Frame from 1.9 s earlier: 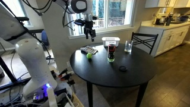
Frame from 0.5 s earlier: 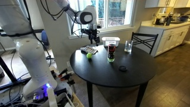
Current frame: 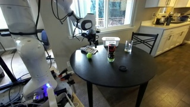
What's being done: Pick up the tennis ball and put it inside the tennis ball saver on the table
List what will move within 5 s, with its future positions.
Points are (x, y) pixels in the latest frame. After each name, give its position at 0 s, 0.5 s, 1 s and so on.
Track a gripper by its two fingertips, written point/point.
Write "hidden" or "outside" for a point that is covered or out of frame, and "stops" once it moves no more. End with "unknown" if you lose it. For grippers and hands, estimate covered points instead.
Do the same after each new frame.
gripper: (96, 48)/(91, 46) (94, 50)/(89, 48) (90, 53)/(85, 50) (91, 53)/(86, 50) (91, 52)/(86, 49) (90, 53)/(85, 50) (90, 53)/(85, 51) (91, 57)/(86, 54) (92, 57)/(87, 54) stops

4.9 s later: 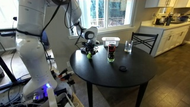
green tennis ball: (89, 56) (87, 52) (88, 48) (94, 44) (101, 41) (105, 41) (109, 40) (112, 40) (112, 40) (111, 41) (110, 42)
gripper: (91, 57)/(88, 55) (89, 54)/(85, 52) (90, 49)/(86, 48) (96, 44)/(92, 44) (103, 42)/(98, 42) (108, 41)/(104, 41) (113, 41)/(108, 41) (115, 40)/(110, 40) (114, 42)/(109, 42) stops

